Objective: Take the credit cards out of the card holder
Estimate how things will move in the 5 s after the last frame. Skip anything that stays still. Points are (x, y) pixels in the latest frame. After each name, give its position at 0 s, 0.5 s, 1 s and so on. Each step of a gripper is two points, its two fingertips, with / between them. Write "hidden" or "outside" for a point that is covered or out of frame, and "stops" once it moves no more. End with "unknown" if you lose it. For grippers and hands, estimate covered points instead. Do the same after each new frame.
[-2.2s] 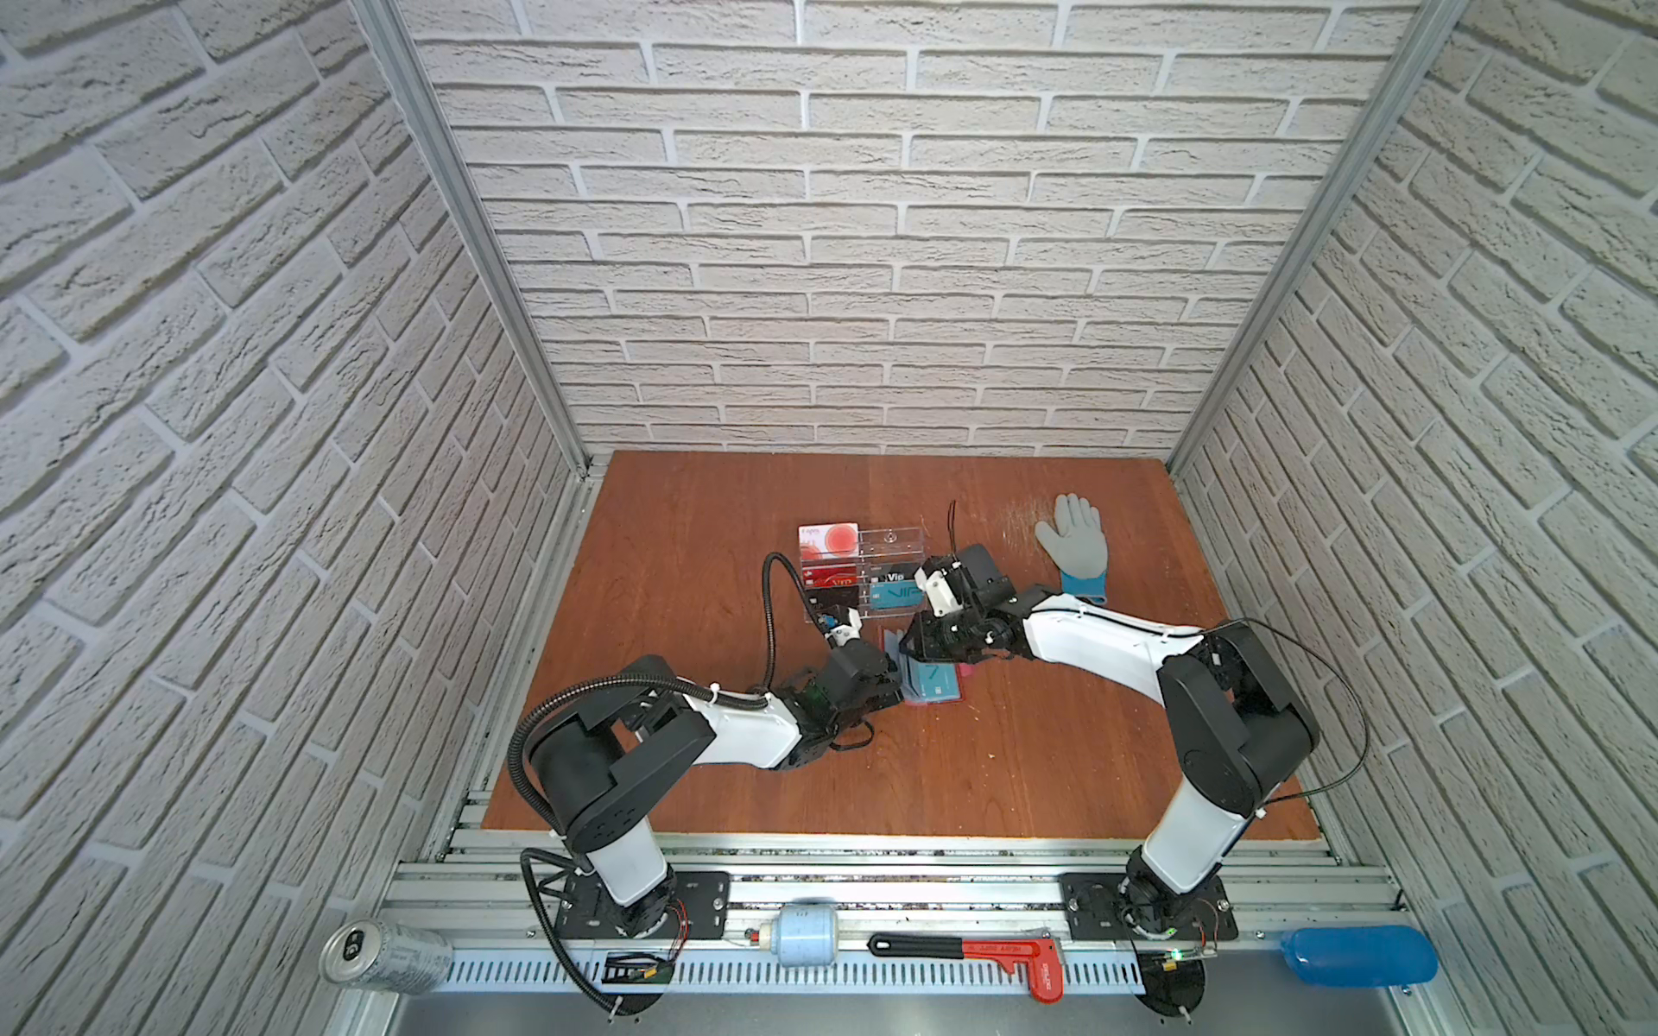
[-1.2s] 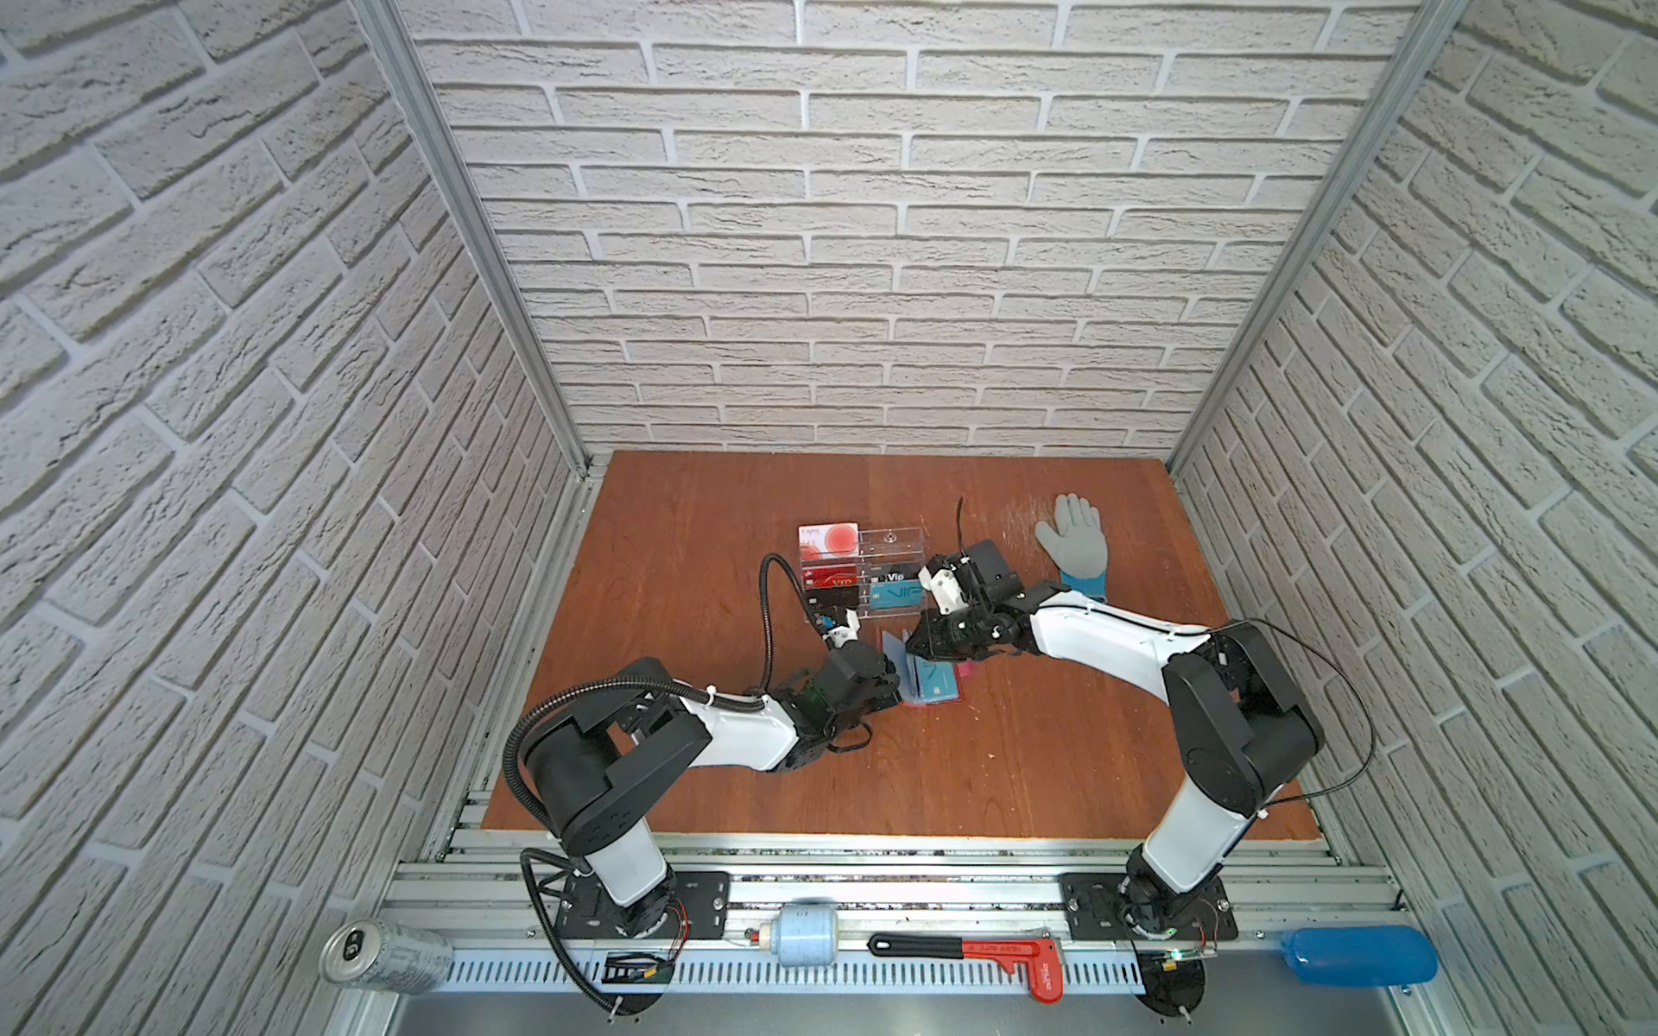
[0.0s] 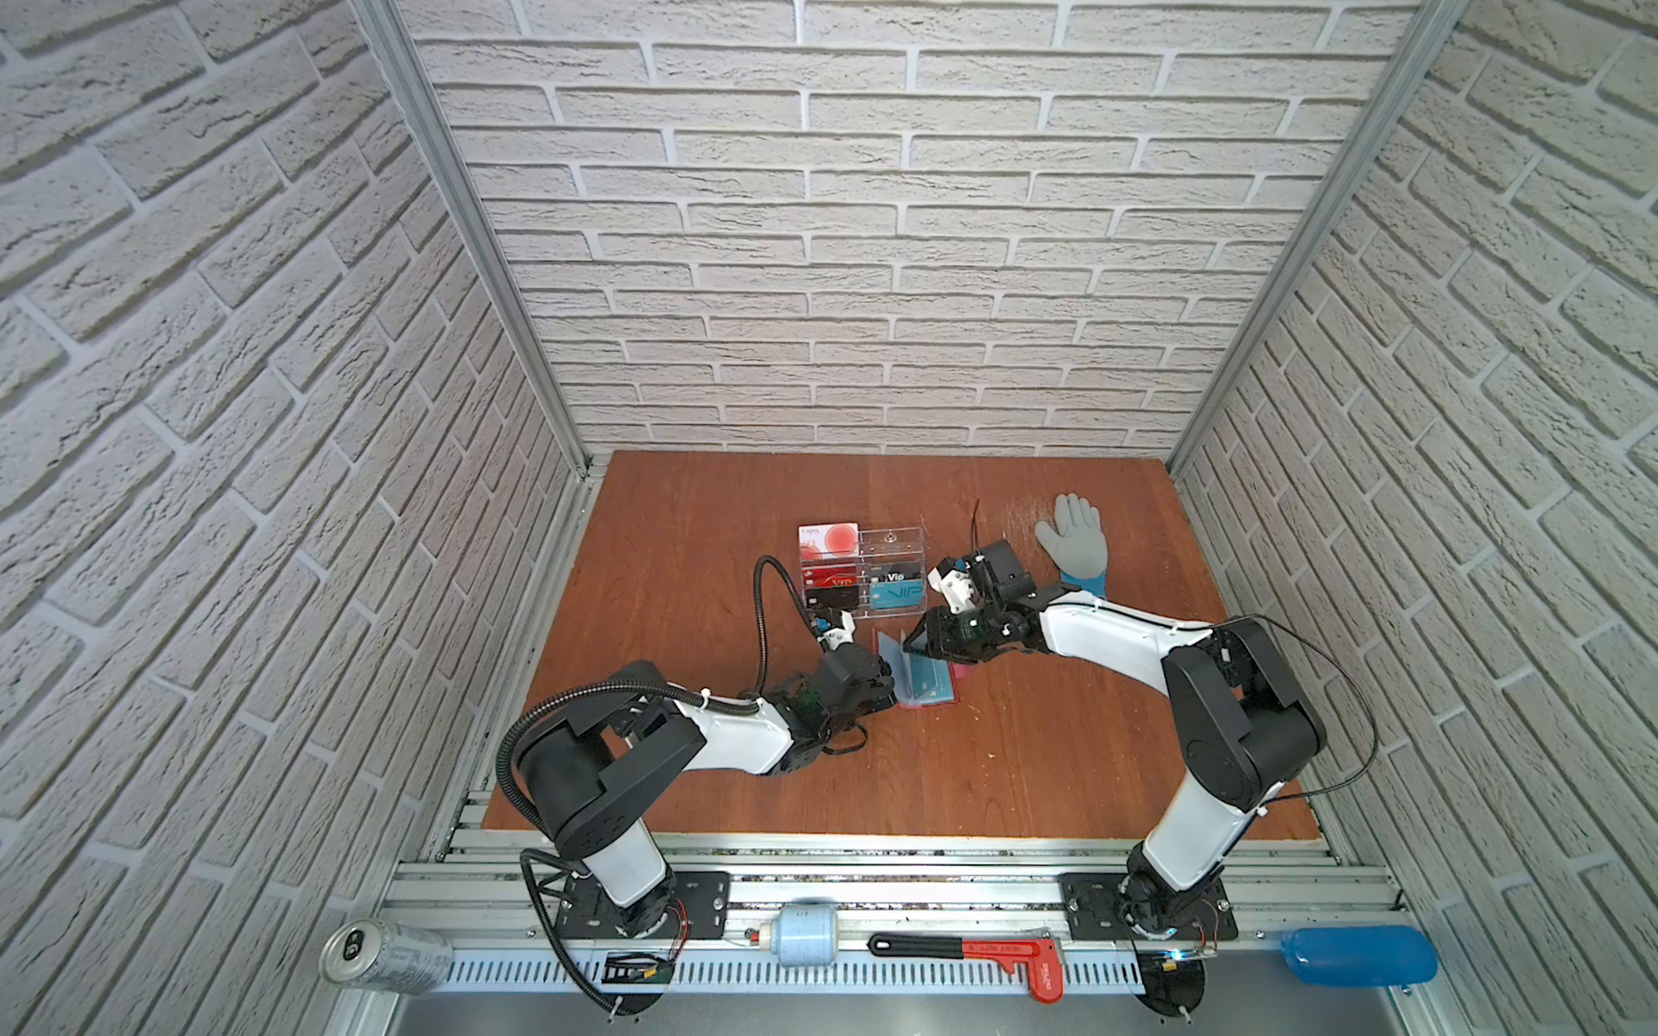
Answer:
left gripper: (881, 671)/(894, 694) (878, 671)/(894, 694) (873, 668)/(886, 692) (858, 657)/(868, 682) (859, 640)/(869, 672) (862, 612)/(877, 635) (870, 607)/(888, 628) (864, 622)/(879, 641) (861, 622)/(874, 640) (851, 623)/(868, 640) (840, 626)/(863, 642)

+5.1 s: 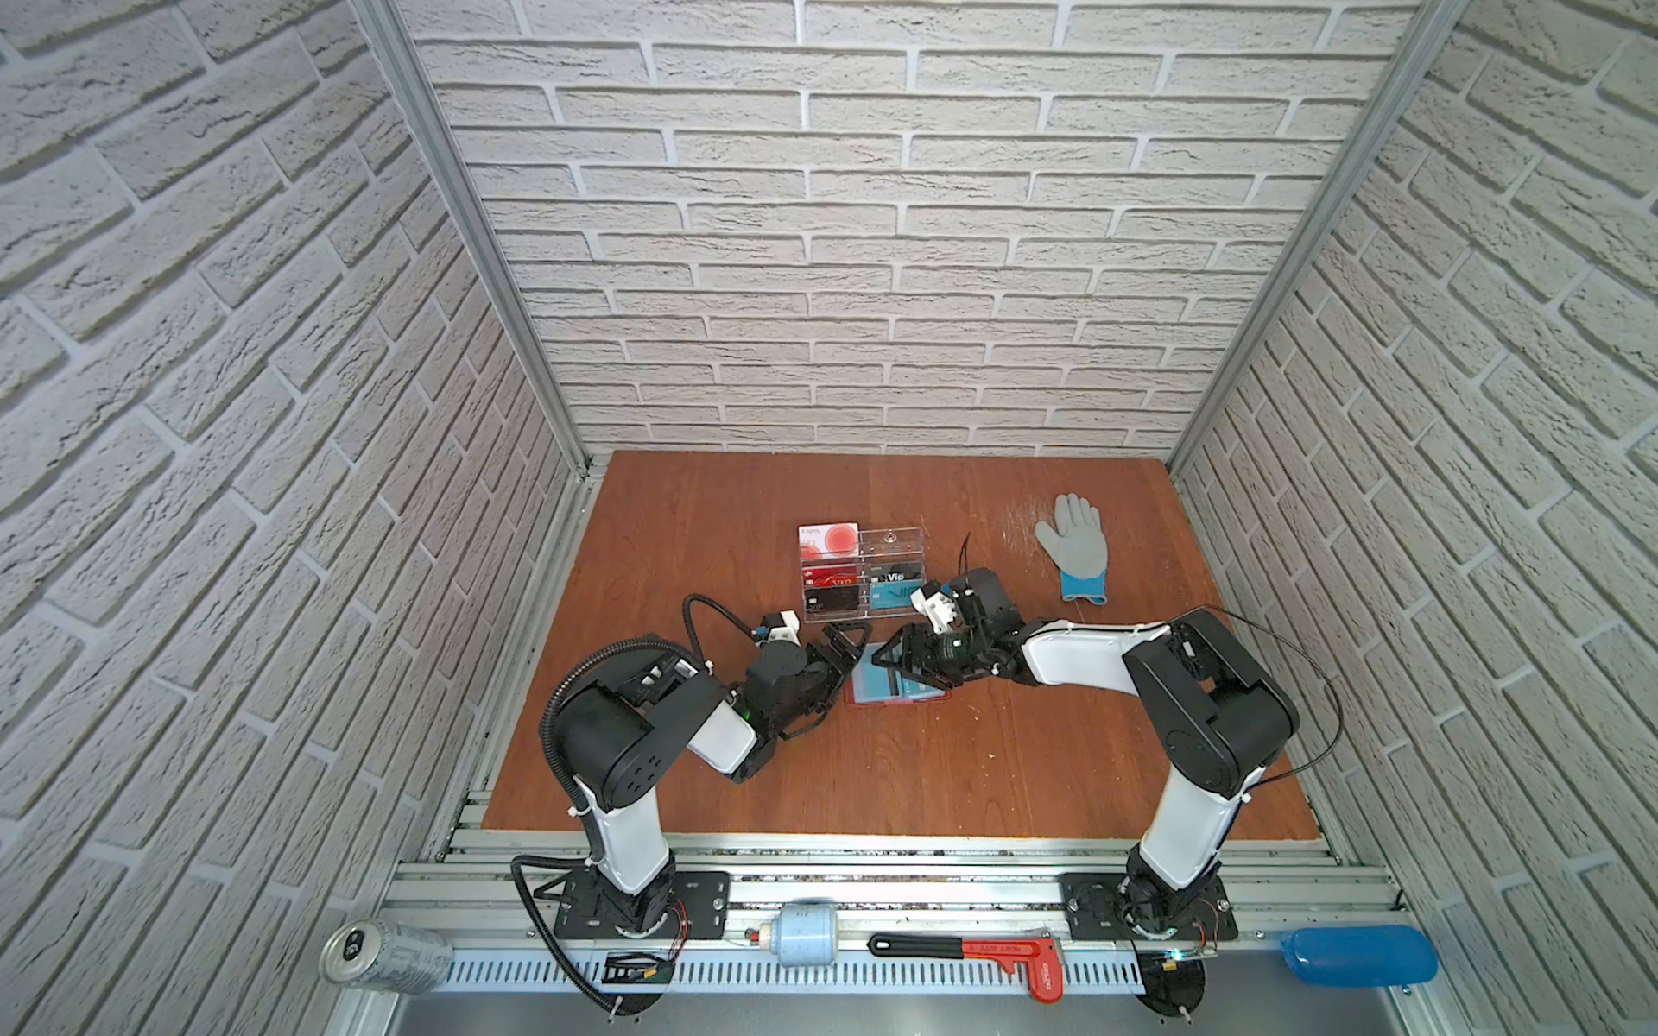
right gripper: (873, 655)/(899, 673) (873, 655)/(899, 676) (865, 653)/(894, 676) (863, 657)/(888, 676) (862, 665)/(883, 676) (866, 668)/(883, 675) (873, 667)/(888, 672) (884, 665)/(896, 670) (891, 663)/(901, 669) (899, 660)/(907, 668) (910, 647)/(918, 655)

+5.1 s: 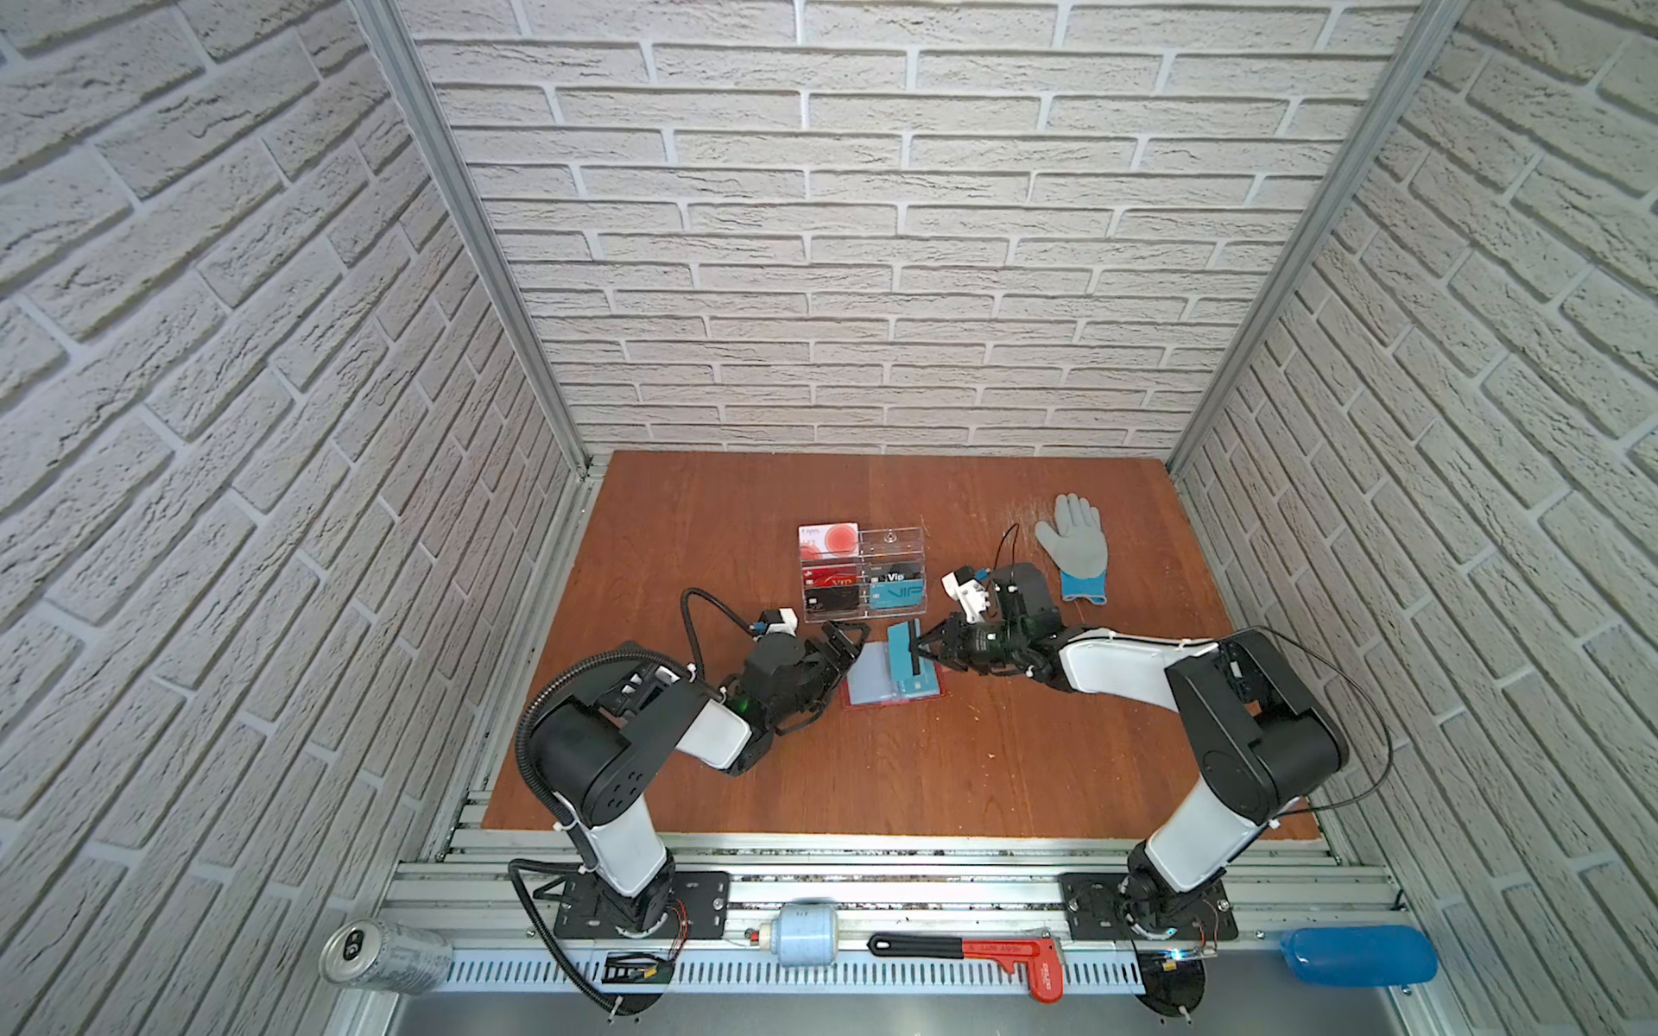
teal credit card: (904, 650) (917, 642) (964, 603) (985, 606) (986, 606) (987, 606) (987, 601) (986, 597) (982, 595) (977, 593) (946, 601)
left gripper: (837, 624)/(863, 640) (847, 622)/(868, 637) (858, 598)/(876, 616) (917, 585)/(935, 603) (932, 583)/(947, 605) (947, 581)/(959, 606) (963, 583)/(973, 609) (970, 588)/(981, 610) (969, 592)/(979, 608) (966, 596)/(974, 606) (930, 596)/(938, 606)
right gripper: (912, 645)/(920, 653) (925, 637)/(933, 645) (971, 603)/(977, 611) (990, 609)/(995, 616) (992, 610)/(997, 617) (994, 611)/(999, 619) (995, 607)/(1000, 616) (995, 600)/(1000, 617) (994, 597)/(1000, 621) (992, 596)/(1000, 624) (1005, 575)/(1016, 614)

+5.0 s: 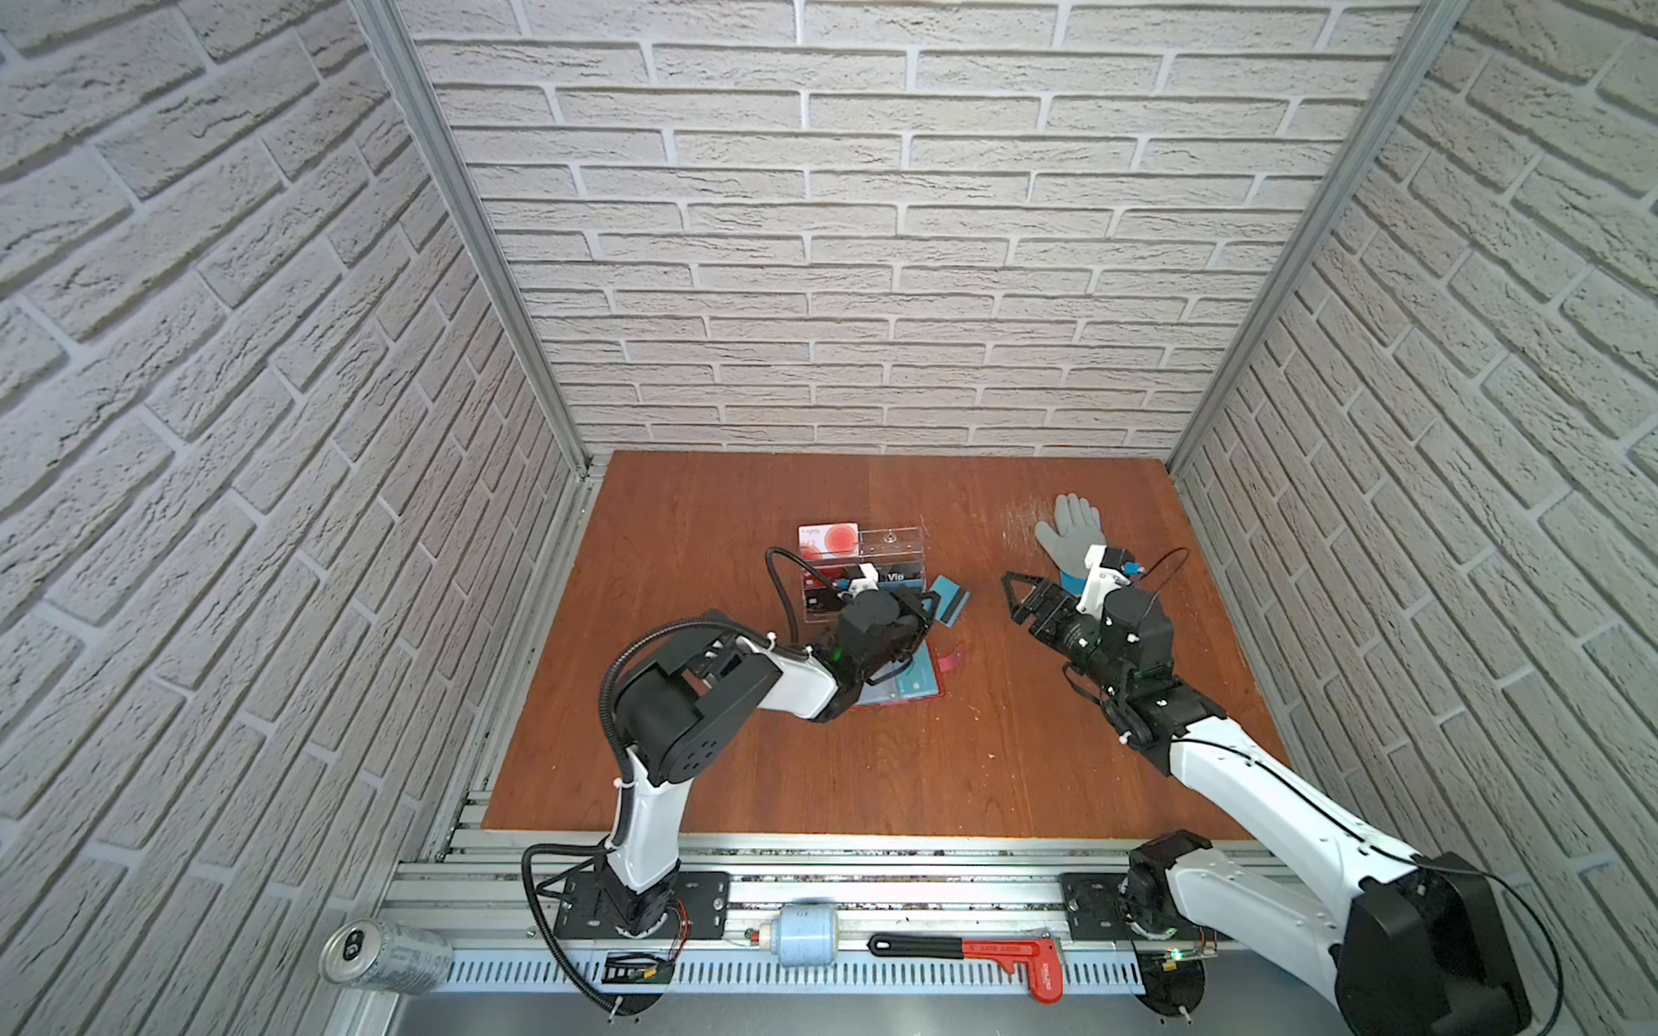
teal credit card: (946, 601) (878, 591) (838, 589) (842, 599) (846, 609) (845, 609) (848, 590) (870, 526) hidden hidden hidden
left gripper: (930, 596)/(938, 606) (860, 584)/(865, 595) (820, 580)/(822, 591) (821, 586)/(824, 598) (823, 592)/(826, 605) (825, 576)/(824, 603) (820, 559)/(812, 602) (803, 571)/(790, 620) (845, 631)/(843, 669) (863, 640)/(860, 686) (865, 640)/(863, 688)
right gripper: (1005, 575)/(1016, 614) (936, 586)/(956, 588) (883, 596)/(908, 576) (855, 603)/(879, 584) (827, 610)/(850, 592) (824, 605)/(843, 593) (834, 584)/(849, 580) (864, 527)/(876, 529) (859, 537)/(867, 547) (852, 552)/(865, 562) (864, 579)/(879, 585)

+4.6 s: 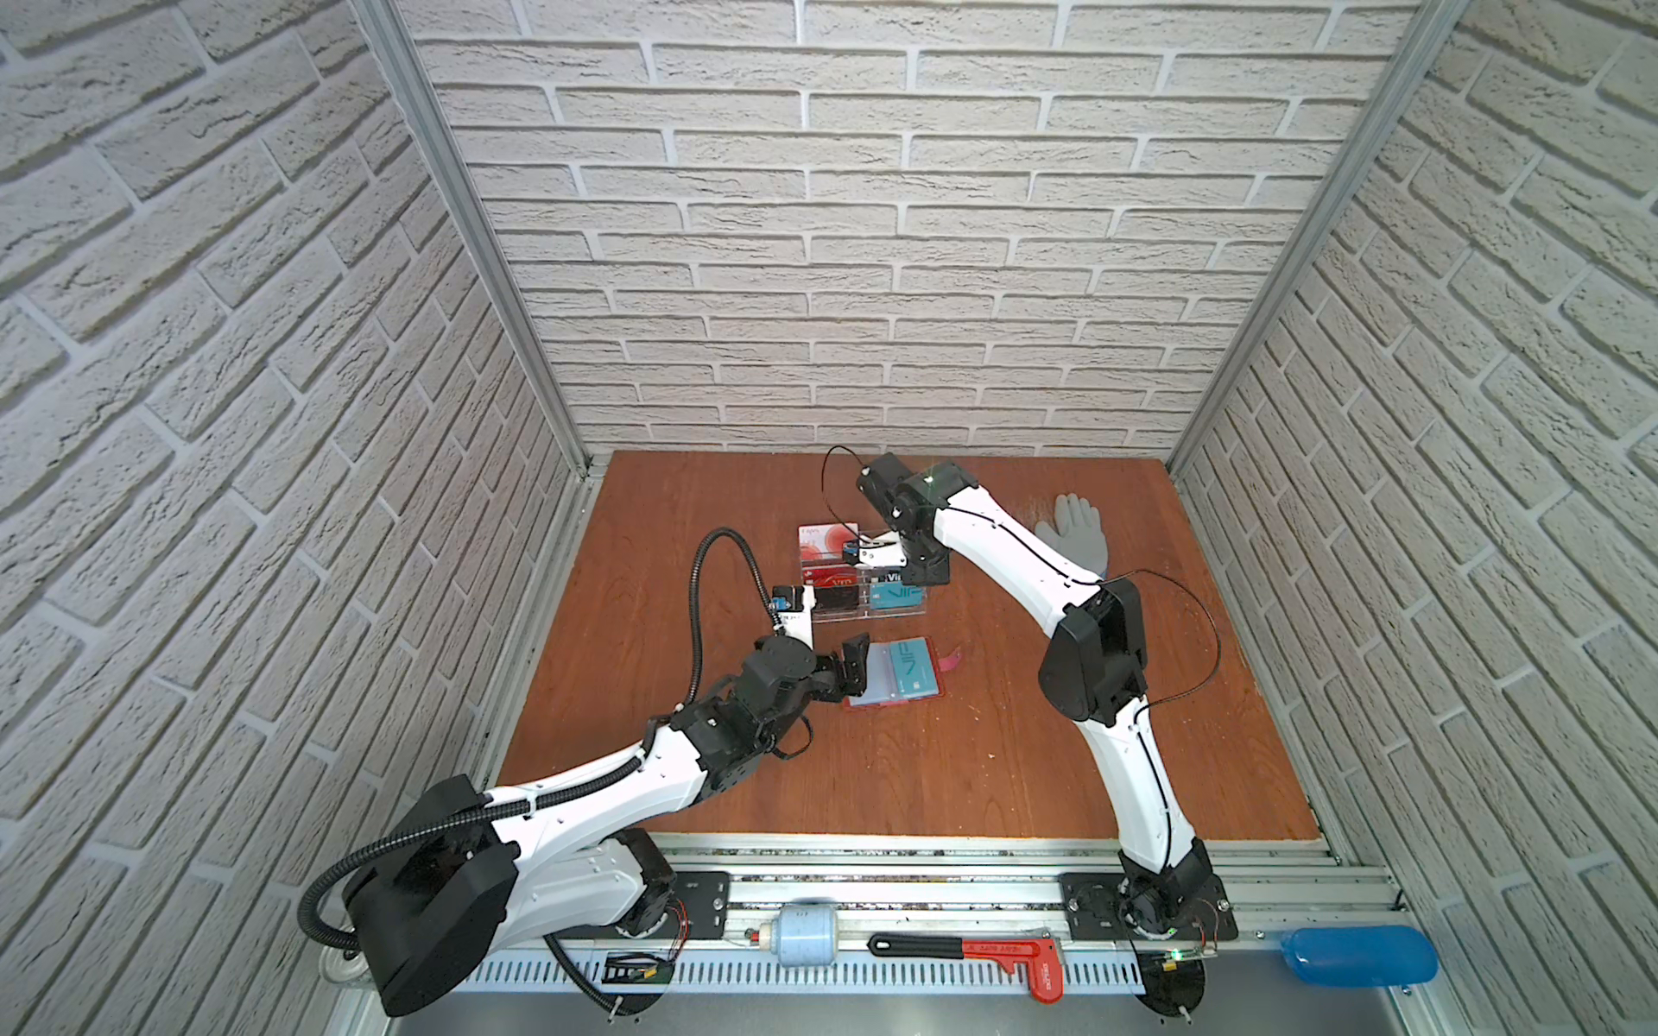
left gripper: (865, 640)/(863, 686) (865, 640)/(863, 689) (865, 640)/(863, 689) (864, 640)/(863, 689) (863, 640)/(863, 689) (863, 640)/(863, 689) (863, 640)/(863, 689) (863, 640)/(863, 689) (863, 640)/(863, 689) (867, 625)/(867, 675) (860, 596)/(860, 645)
right gripper: (850, 552)/(863, 562) (868, 585)/(883, 591) (873, 591)/(889, 593) (874, 591)/(889, 594) (875, 592)/(890, 595) (876, 593)/(891, 596) (874, 593)/(893, 596) (871, 593)/(896, 596) (870, 587)/(898, 592) (914, 566)/(940, 583) (971, 536)/(992, 567)

